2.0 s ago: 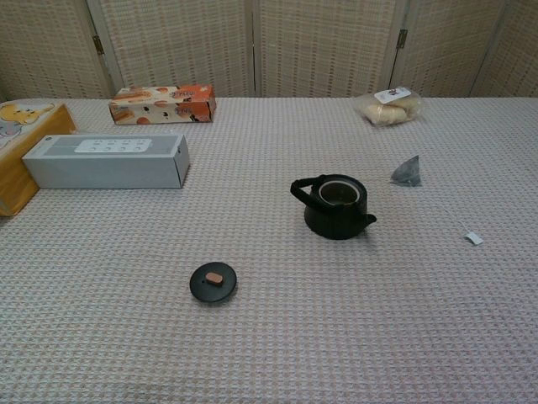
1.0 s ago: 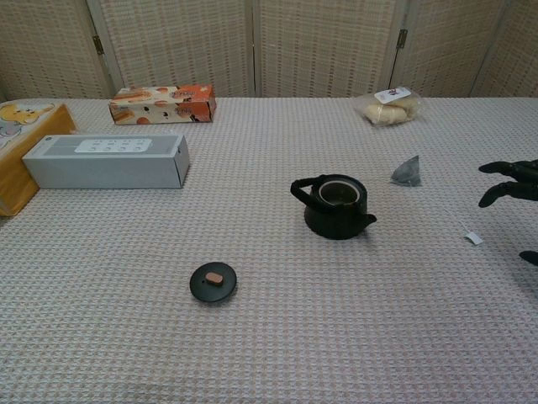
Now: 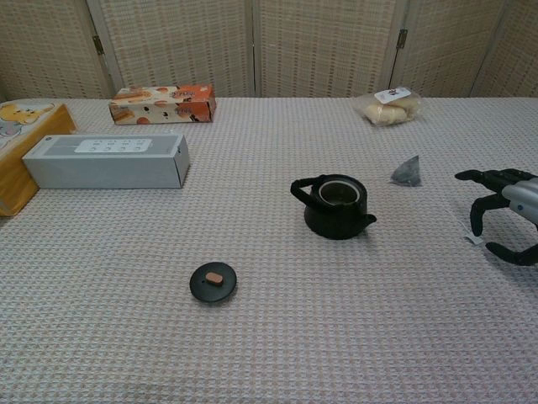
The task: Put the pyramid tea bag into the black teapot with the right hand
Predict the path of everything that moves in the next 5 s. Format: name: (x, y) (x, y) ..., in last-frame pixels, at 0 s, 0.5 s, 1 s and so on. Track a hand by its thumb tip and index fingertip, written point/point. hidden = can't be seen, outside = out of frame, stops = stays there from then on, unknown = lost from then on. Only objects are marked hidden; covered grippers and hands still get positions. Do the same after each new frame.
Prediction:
pyramid tea bag: (408, 173) (408, 173) (408, 173) (408, 173) (408, 173) (408, 173) (412, 177) (422, 189) (380, 163) (353, 173) (349, 167)
right robot hand: (487, 245)/(477, 235) (483, 242)/(467, 226) (480, 247)/(460, 228) (478, 250)/(461, 233) (477, 246)/(470, 238) (477, 233)/(476, 230) (474, 197)/(473, 194) (458, 112)/(457, 109) (430, 56)/(429, 54) (392, 67)/(390, 65) (367, 83)/(365, 80)

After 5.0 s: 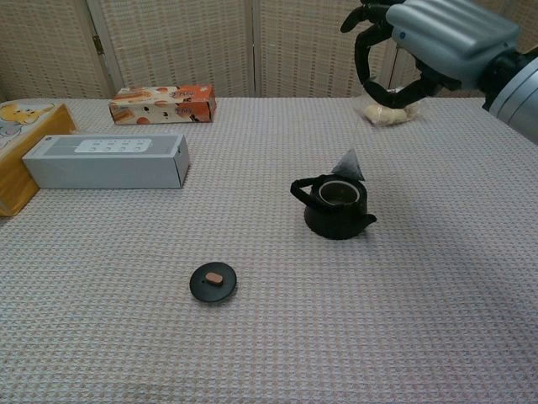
pyramid tea bag: (349, 167) (347, 170) (338, 189) (338, 191) stops
right robot hand: (367, 83)/(365, 80) (352, 77)/(351, 73) (344, 108)/(342, 104) (350, 136)/(348, 132) (396, 175)/(393, 172) (427, 253)/(368, 184) (442, 169)/(390, 138) (436, 111)/(394, 132) (410, 129)/(374, 163) (389, 148)/(360, 182) (380, 163)/(353, 196)

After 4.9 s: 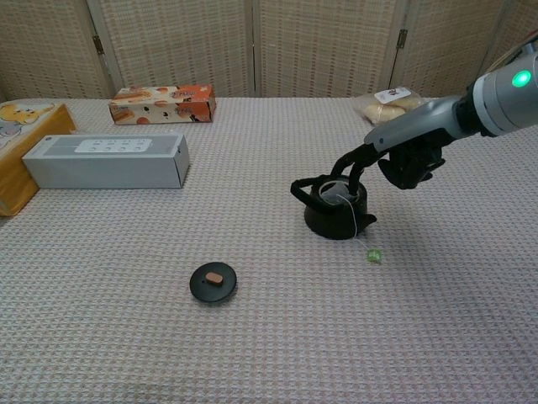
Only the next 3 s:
right robot hand: (380, 162)/(353, 194) (378, 170)/(351, 201) (376, 175)/(348, 202) (388, 167)/(343, 176) (440, 116)/(385, 94) outside outside

